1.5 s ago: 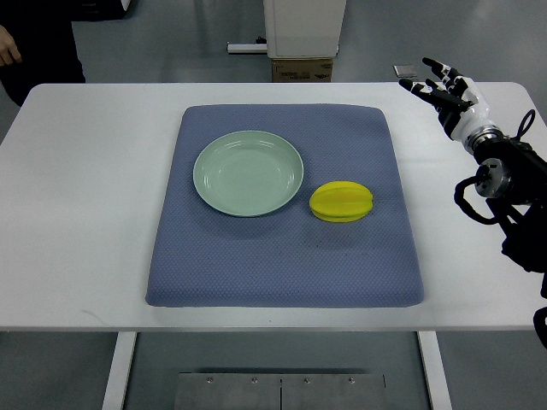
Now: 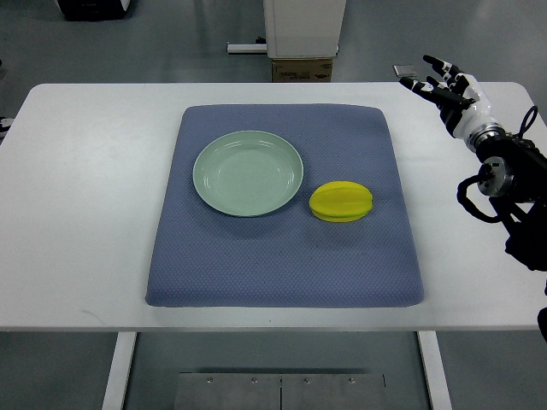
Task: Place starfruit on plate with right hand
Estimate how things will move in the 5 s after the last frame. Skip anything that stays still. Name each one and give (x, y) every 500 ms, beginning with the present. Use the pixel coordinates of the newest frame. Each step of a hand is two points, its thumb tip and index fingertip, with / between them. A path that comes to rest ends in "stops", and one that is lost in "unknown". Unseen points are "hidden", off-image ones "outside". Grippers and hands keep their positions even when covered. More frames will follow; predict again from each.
yellow starfruit: (341, 202) (341, 202) (341, 202) (341, 202) (341, 202) (341, 202) (340, 202) (339, 210) (327, 187) (309, 144) (286, 148)
black and white robot hand: (400, 80)/(424, 57) (394, 86)/(416, 61) (362, 102)/(378, 68) (330, 142)/(332, 98) (334, 178)/(328, 131) (334, 201)/(328, 154) (331, 211)/(325, 164) (330, 209)/(323, 175) (319, 178)/(312, 151) (299, 134)/(295, 107) (274, 139)/(271, 112)

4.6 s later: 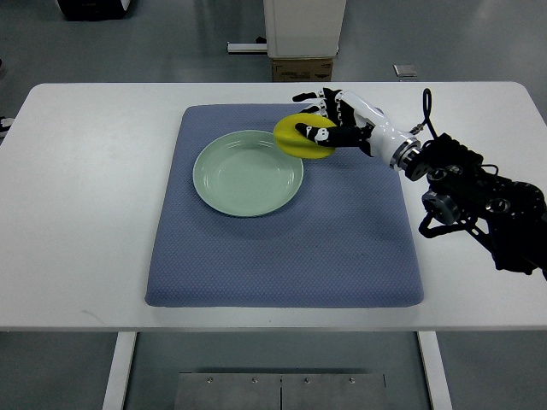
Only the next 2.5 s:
yellow starfruit: (305, 136) (282, 150) (262, 165) (262, 177) stops
black and white robot hand: (296, 126)/(292, 99) (269, 142)/(266, 115) (248, 158)/(244, 128) (248, 173)/(244, 128) (282, 148)/(286, 103) (348, 119)/(366, 87)

